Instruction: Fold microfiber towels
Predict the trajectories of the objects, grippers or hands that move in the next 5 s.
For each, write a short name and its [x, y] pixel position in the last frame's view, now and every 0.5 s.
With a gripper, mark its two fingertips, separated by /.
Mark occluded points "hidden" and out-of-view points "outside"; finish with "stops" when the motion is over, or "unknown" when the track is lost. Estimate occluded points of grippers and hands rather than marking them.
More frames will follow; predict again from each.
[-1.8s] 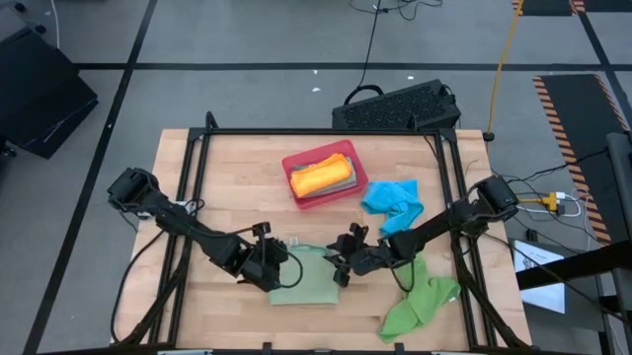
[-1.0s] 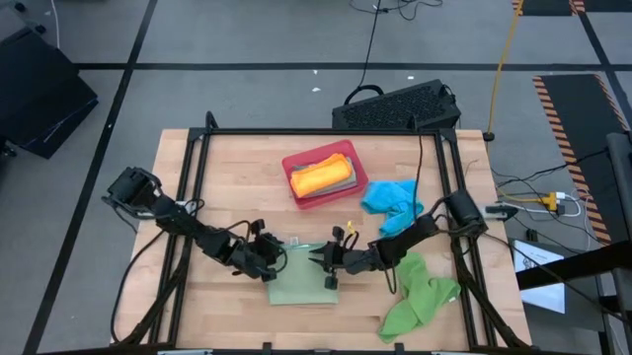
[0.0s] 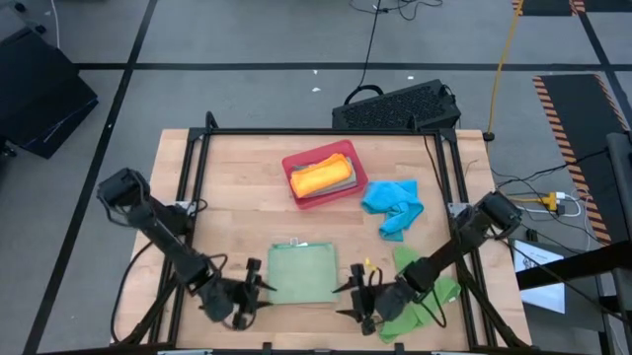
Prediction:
pale green towel: [303, 274] [303, 274] [303, 274] [302, 273] [304, 266] [307, 249] [313, 214] [320, 180] [321, 153] [323, 162] [323, 167]
robot's left gripper: [277, 291]/[274, 303] [280, 294]/[276, 316] [280, 289]/[278, 304] [278, 287]/[278, 294] [279, 283]/[278, 284] [285, 229]/[285, 229] [295, 173]/[295, 173] [302, 146]/[302, 147] [303, 145]/[303, 145] [300, 160]/[300, 161] [301, 180]/[302, 181]
robot's right gripper: [336, 311]/[334, 293] [335, 311]/[334, 292] [331, 302]/[329, 286] [330, 298]/[328, 287] [324, 287]/[324, 285] [329, 227]/[329, 225] [337, 171]/[337, 169] [343, 143]/[343, 142] [340, 143]/[340, 142] [342, 158]/[342, 157] [347, 170]/[346, 169]

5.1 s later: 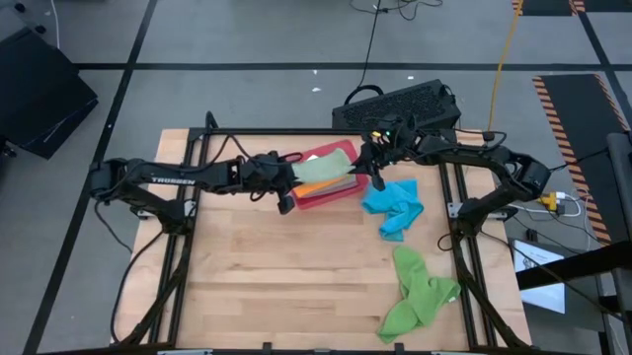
robot's left gripper: [302, 181]/[302, 182] [304, 191]/[305, 191] [302, 188]/[303, 188] [303, 191]/[303, 191] [302, 189]/[303, 190] [302, 181]/[302, 182] [298, 176]/[299, 178] [298, 176]/[301, 182] [298, 170]/[303, 180] [299, 167]/[303, 178] [309, 153]/[314, 164]
robot's right gripper: [347, 171]/[347, 170] [348, 175]/[348, 173] [349, 175]/[349, 174] [346, 176]/[345, 175] [343, 170]/[343, 169] [345, 158]/[345, 157] [341, 159]/[342, 158] [340, 155]/[343, 147] [330, 159]/[330, 156] [323, 165]/[323, 165] [323, 167]/[323, 167]

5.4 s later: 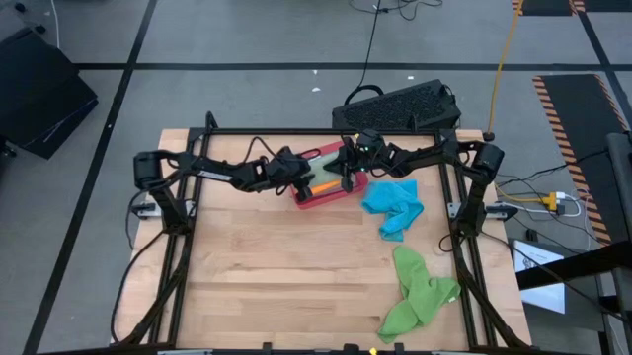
blue towel: [394, 205] [394, 205] [394, 205] [394, 205] [394, 205] [394, 205] [394, 205] [394, 205] [392, 207] [387, 210] [373, 219]
robot's left gripper: [309, 167]/[314, 175] [312, 163]/[314, 169] [311, 170]/[314, 176] [310, 177]/[313, 182] [309, 180]/[312, 185] [307, 181]/[310, 187] [309, 172]/[311, 177] [309, 177]/[311, 183] [309, 208]/[310, 216] [309, 222]/[310, 230] [323, 235]/[325, 242]
robot's right gripper: [323, 167]/[323, 167] [324, 153]/[324, 153] [324, 161]/[324, 161] [324, 164]/[325, 164] [326, 168]/[326, 168] [327, 170]/[327, 170] [325, 160]/[325, 160] [347, 176]/[347, 174] [382, 208]/[385, 200] [389, 220]/[392, 212] [372, 224]/[372, 223]

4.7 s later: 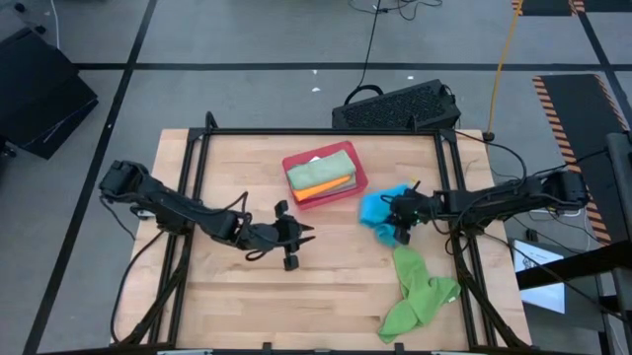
blue towel: [385, 212] [368, 218] [357, 214] [356, 213] [349, 231] [338, 255] stops
robot's left gripper: [314, 228]/[315, 236] [328, 239]/[330, 247] [341, 245]/[344, 260] [353, 227]/[358, 242] [348, 242]/[348, 243] [332, 246]/[332, 247] [334, 237]/[334, 238] [334, 235]/[334, 236] [335, 225]/[335, 225] stops
robot's right gripper: [386, 222]/[387, 219] [365, 223]/[365, 222] [362, 216]/[362, 216] [364, 216]/[364, 215] [364, 229]/[364, 225] [377, 265]/[374, 254] [368, 294]/[364, 281] [350, 297]/[348, 283] [348, 296]/[347, 281] [345, 282]/[345, 280] [342, 292]/[342, 279]

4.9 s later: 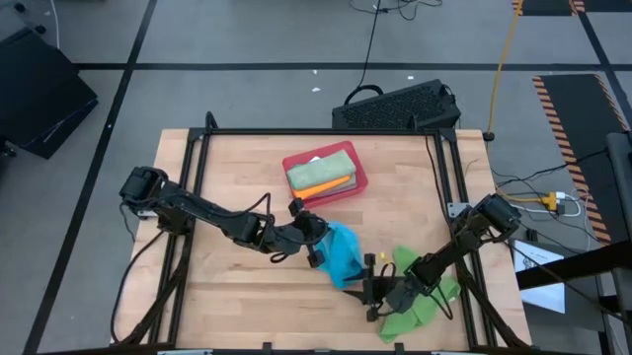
blue towel: [337, 252] [337, 252] [335, 252] [336, 253] [332, 269] [320, 291] [314, 266] [315, 251] [321, 252] [310, 271] [307, 278]
robot's left gripper: [333, 224]/[333, 225] [333, 226]/[333, 226] [333, 226]/[333, 227] [330, 238]/[331, 238] [306, 270]/[306, 271] [275, 304]/[274, 305] [255, 241]/[255, 242] [267, 270]/[267, 271] [268, 223]/[268, 224] [267, 270]/[266, 271] [260, 278]/[259, 279]
robot's right gripper: [343, 290]/[343, 281] [340, 284]/[340, 274] [335, 286]/[335, 281] [337, 286]/[337, 286] [368, 262]/[368, 262] [386, 253]/[386, 253] [384, 236]/[384, 236] [380, 255]/[380, 255] [377, 249]/[377, 249] [373, 254]/[373, 254] [375, 268]/[375, 268]

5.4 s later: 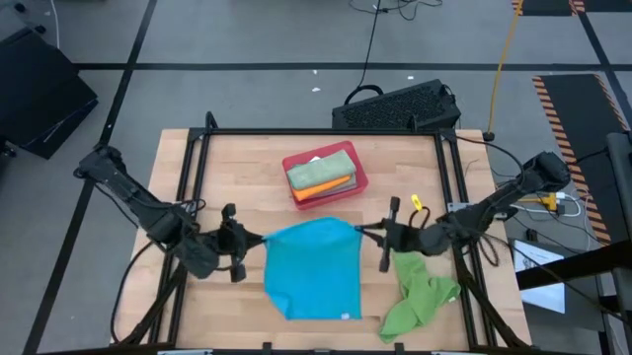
blue towel: [313, 269] [315, 270] [315, 272] [315, 272] [315, 272] [315, 272] [315, 272] [314, 273] [306, 282] stops
robot's left gripper: [267, 238]/[268, 239] [268, 249]/[268, 249] [271, 255]/[271, 256] [273, 251]/[273, 253] [274, 245]/[275, 255] [278, 260]/[279, 272] [290, 280]/[291, 291] [282, 302]/[281, 314] [273, 312]/[271, 324] [271, 298]/[269, 311] [265, 316]/[264, 327]
robot's right gripper: [355, 228]/[355, 228] [356, 232]/[356, 232] [361, 247]/[361, 247] [356, 240]/[356, 238] [355, 245]/[356, 237] [355, 265]/[354, 258] stops

